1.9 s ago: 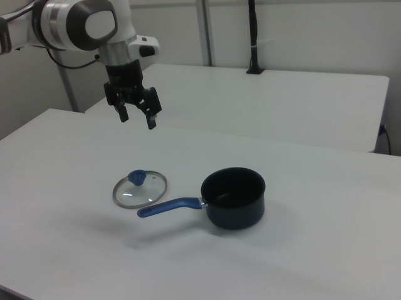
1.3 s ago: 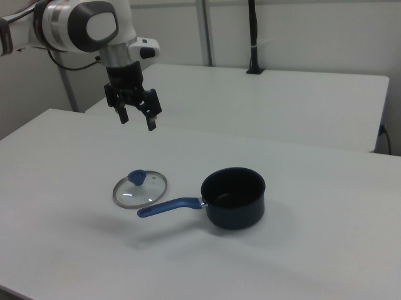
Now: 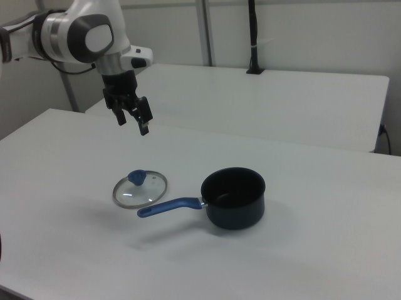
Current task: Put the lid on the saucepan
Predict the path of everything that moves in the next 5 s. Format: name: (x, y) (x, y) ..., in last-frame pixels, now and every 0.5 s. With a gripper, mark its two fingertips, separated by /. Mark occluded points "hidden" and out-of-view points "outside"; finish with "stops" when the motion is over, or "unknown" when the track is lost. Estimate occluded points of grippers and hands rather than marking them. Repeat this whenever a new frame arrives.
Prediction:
glass lid with blue knob: (140, 188) (140, 188) (140, 188) (140, 188) (140, 188) (140, 187) (140, 182) (140, 178) (139, 178) (142, 171) (146, 162)
gripper: (145, 134)/(125, 125) (145, 157)/(134, 144) (138, 180)/(130, 166) (139, 183)/(131, 170) (139, 188)/(130, 175) (141, 188)/(134, 176) (142, 188)/(136, 178) (143, 180)/(137, 171) (143, 181)/(137, 174) (141, 171)/(134, 163) (145, 156)/(138, 150)

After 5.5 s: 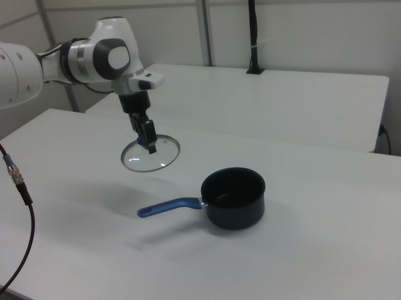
glass lid with blue knob: (150, 152) (174, 156) (188, 161) (207, 167) (220, 172) (225, 177) (229, 181) (231, 183) stops
gripper: (154, 153)/(147, 147) (177, 156)/(171, 150) (192, 161)/(186, 155) (211, 168)/(205, 161) (224, 174)/(218, 166) (228, 177)/(222, 169) (232, 181)/(226, 173) (235, 185)/(229, 178) stops

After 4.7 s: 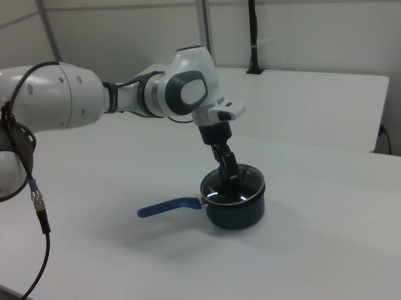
gripper: (236, 185)/(230, 178) (237, 186)/(231, 179) (240, 187)/(234, 179) (241, 187)/(234, 179) (242, 187)/(232, 176) (242, 187)/(232, 176) (240, 187)/(229, 175) (237, 185)/(227, 173) (234, 183)/(224, 170) (233, 180)/(222, 167) (232, 177)/(220, 164)

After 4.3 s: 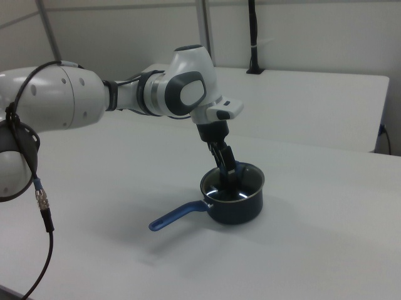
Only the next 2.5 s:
gripper: (233, 180)/(222, 167) (231, 178)/(220, 165) (232, 176)/(219, 162) (231, 162)/(217, 148) (200, 141)/(180, 131) (158, 124)/(133, 118)

